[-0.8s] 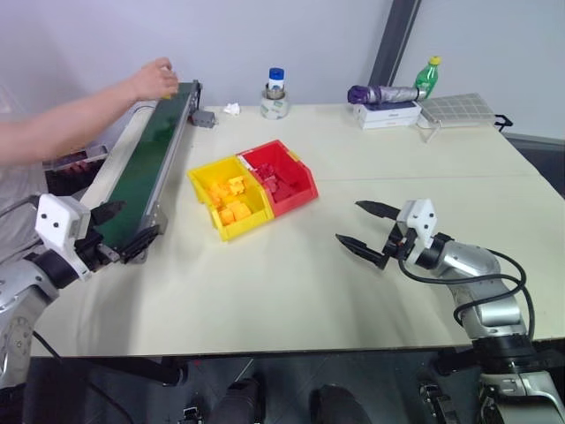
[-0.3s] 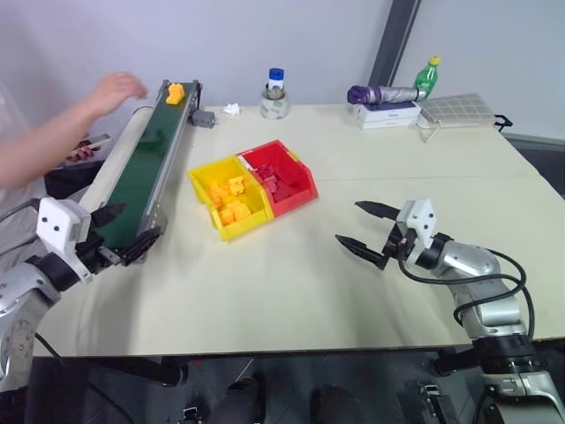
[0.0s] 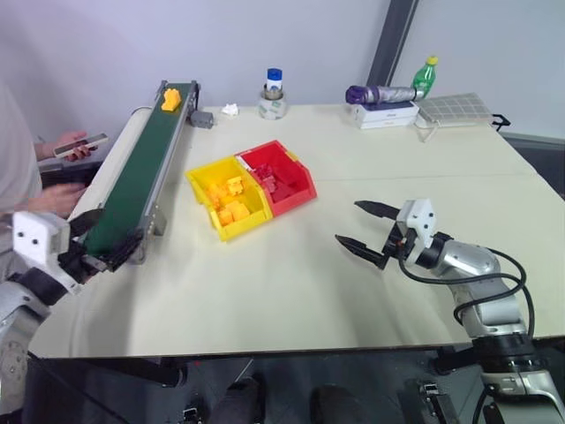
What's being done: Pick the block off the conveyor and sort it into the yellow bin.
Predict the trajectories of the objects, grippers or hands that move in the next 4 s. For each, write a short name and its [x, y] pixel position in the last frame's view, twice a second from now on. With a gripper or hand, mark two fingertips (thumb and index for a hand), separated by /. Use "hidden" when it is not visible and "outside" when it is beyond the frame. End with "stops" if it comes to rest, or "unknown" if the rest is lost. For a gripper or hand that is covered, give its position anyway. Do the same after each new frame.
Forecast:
yellow toy block: [171, 100] [171, 110] [166, 121] [161, 132] [154, 145] [150, 159] [139, 177] [137, 177] [168, 145]
left gripper: [103, 209]/[142, 231] [41, 232]/[93, 234] [51, 231]/[100, 233] [61, 229]/[108, 232] [69, 224]/[115, 227] [72, 200]/[116, 202] [98, 180]/[134, 183] [132, 168]/[157, 172] [163, 136]/[184, 138]
hand on the left: [86, 133]/[96, 147] [84, 138]/[94, 153] [78, 137]/[88, 152] [72, 137]/[82, 152] [72, 138]/[82, 152] [81, 136]/[86, 152] [79, 137]/[85, 153] [77, 138]/[84, 153] [88, 134]/[90, 151]
hand on the right: [84, 185]/[87, 191] [67, 226]/[68, 235] outside outside outside outside outside outside outside

